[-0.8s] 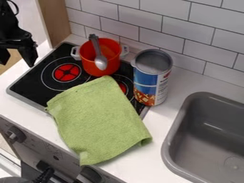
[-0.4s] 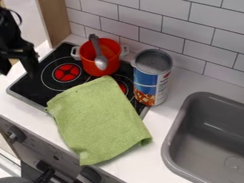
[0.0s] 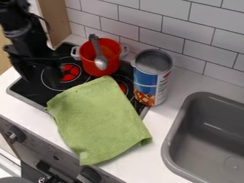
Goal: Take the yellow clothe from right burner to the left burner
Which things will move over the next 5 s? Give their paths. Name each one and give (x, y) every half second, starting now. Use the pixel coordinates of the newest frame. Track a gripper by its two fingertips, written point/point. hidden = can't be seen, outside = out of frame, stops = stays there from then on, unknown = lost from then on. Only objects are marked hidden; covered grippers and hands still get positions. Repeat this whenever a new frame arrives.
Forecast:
yellow-green cloth: (98, 120) (98, 120) (97, 120) (93, 119) (86, 119) (79, 119) (68, 116) (53, 99) (41, 89) (32, 82) (31, 81)
black robot gripper: (28, 81)/(55, 86) (72, 99)/(87, 106) (89, 113)/(96, 117) (89, 119)/(93, 121) (81, 121)/(86, 123) (73, 123)/(78, 124) (62, 121)/(67, 121) (46, 103)/(52, 102) (34, 92)/(39, 92) (26, 84)/(29, 85) (25, 82)/(27, 83)

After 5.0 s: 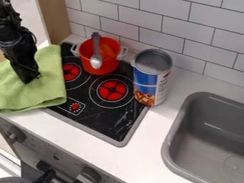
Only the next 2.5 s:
yellow-green cloth: (31, 81) (39, 74) (42, 73) stops
black robot gripper: (25, 82)/(27, 83) (37, 72)/(39, 73) (39, 71)/(42, 73) (31, 58)/(42, 62) (16, 50)/(36, 54) (12, 53)/(38, 55)

